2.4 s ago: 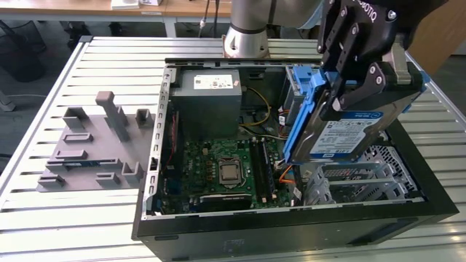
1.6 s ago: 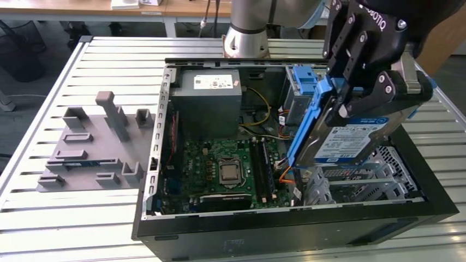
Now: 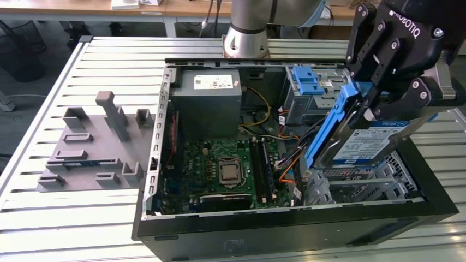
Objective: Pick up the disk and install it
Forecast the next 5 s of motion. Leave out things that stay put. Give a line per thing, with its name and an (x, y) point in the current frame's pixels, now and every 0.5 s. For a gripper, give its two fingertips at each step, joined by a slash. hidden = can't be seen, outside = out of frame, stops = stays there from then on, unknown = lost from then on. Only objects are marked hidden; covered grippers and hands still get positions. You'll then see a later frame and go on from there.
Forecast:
hard drive in blue caddy: (374, 127) (375, 127) (377, 129) (380, 131) (386, 132) (389, 133) (391, 135) (392, 136) stops
gripper: (348, 106)/(356, 124) (348, 106)/(357, 124) (350, 108)/(359, 126) (354, 110)/(363, 128) (361, 111)/(370, 129) (365, 112)/(374, 130) (366, 113)/(375, 131) (369, 115)/(378, 133) stops

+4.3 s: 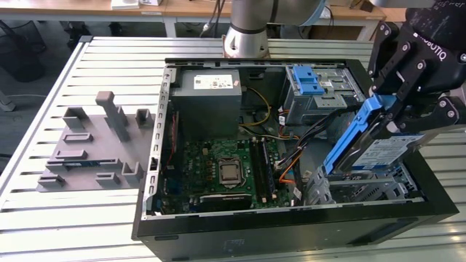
hard drive in blue caddy: (392, 138) (391, 139) (391, 140) (391, 141) (390, 142) (390, 142) (389, 143) (388, 144) (386, 146) (385, 147) (384, 149)
gripper: (369, 116)/(378, 134) (369, 117)/(378, 135) (369, 118)/(378, 136) (369, 119)/(378, 137) (368, 120)/(377, 138) (368, 121)/(377, 138) (367, 122)/(376, 139) (366, 123)/(375, 141) (365, 124)/(374, 142) stops

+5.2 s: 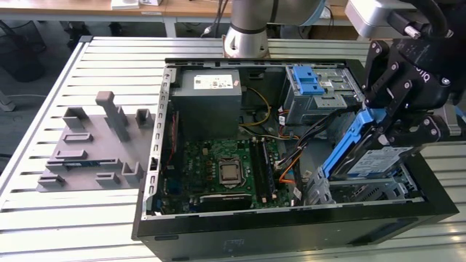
hard drive in blue caddy: (383, 149) (381, 150) (380, 151) (379, 153) (377, 154) (376, 156) (375, 157) (374, 158) (372, 159) (371, 160) (369, 161)
gripper: (363, 128)/(371, 145) (362, 129)/(370, 146) (361, 131)/(369, 148) (360, 132)/(368, 149) (359, 133)/(367, 151) (358, 135)/(366, 152) (357, 136)/(365, 154) (356, 138)/(364, 155) (355, 139)/(363, 156) stops

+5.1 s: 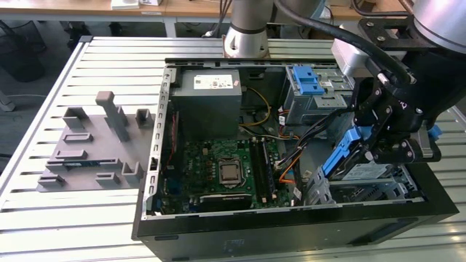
hard drive in blue caddy: (369, 162) (368, 163) (367, 164) (366, 165) (364, 167) (363, 167) (363, 167) (354, 178) (347, 186) stops
gripper: (354, 142)/(361, 159) (353, 144)/(360, 161) (352, 145)/(359, 162) (351, 147)/(358, 163) (350, 148)/(357, 165) (350, 149)/(356, 166) (350, 149)/(356, 166) (349, 147)/(357, 168) (349, 147)/(357, 168) (349, 148)/(357, 167) (351, 154)/(354, 161)

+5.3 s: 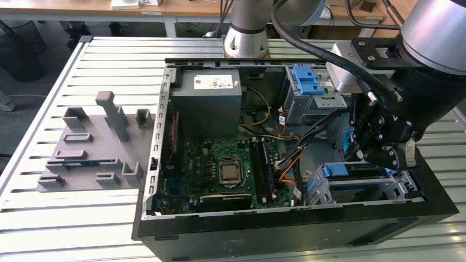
gripper: (352, 157)/(353, 158) (353, 157)/(353, 158) (352, 157)/(353, 158) (352, 157)/(353, 158) (355, 157)/(355, 158) (360, 157)/(360, 157) (363, 157)/(363, 157) (363, 157)/(364, 157) (365, 157)/(365, 157) (369, 157)/(369, 157) (372, 156)/(373, 156)

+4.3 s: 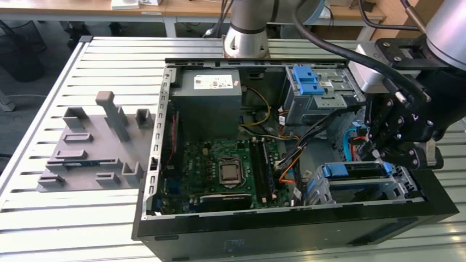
gripper: (367, 157)/(367, 157) (371, 156)/(371, 157) (373, 155)/(373, 155) (374, 152)/(374, 152) (376, 149)/(376, 149) (377, 145)/(378, 145) (379, 142)/(379, 142) (378, 139)/(378, 139) stops

